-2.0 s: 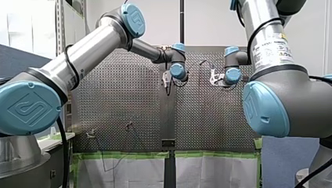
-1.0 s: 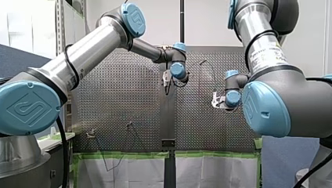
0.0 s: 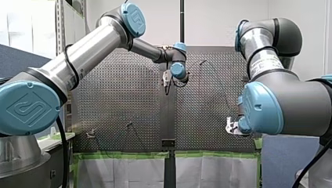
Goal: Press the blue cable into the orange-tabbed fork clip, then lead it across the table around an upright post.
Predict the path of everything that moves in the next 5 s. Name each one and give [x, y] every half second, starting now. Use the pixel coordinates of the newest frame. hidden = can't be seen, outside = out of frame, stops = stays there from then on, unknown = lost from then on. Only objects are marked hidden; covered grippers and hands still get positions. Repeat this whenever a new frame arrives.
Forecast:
blue cable: [164, 106] [171, 103] [173, 102] [174, 101] stops
robot's left gripper: [185, 78] [186, 79] [187, 80] [186, 82] [190, 81] [190, 75] [194, 63] [199, 46] [201, 52] [200, 56] [197, 58]
robot's right gripper: [245, 132] [251, 140] [252, 144] [254, 142] [255, 142] [253, 143] stops

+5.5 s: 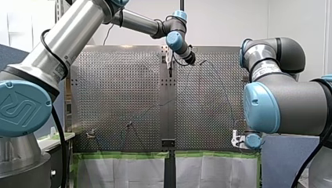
robot's left gripper: [193, 60] [189, 60] [189, 60] [187, 60] [181, 51] [177, 41] [171, 31] [167, 36] [165, 47] [163, 56] [152, 72]

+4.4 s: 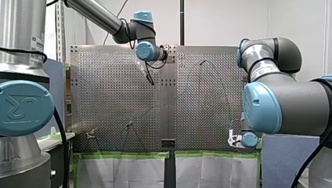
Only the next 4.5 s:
robot's left gripper: [163, 54] [153, 70] [146, 83] [141, 95] [142, 101] stops

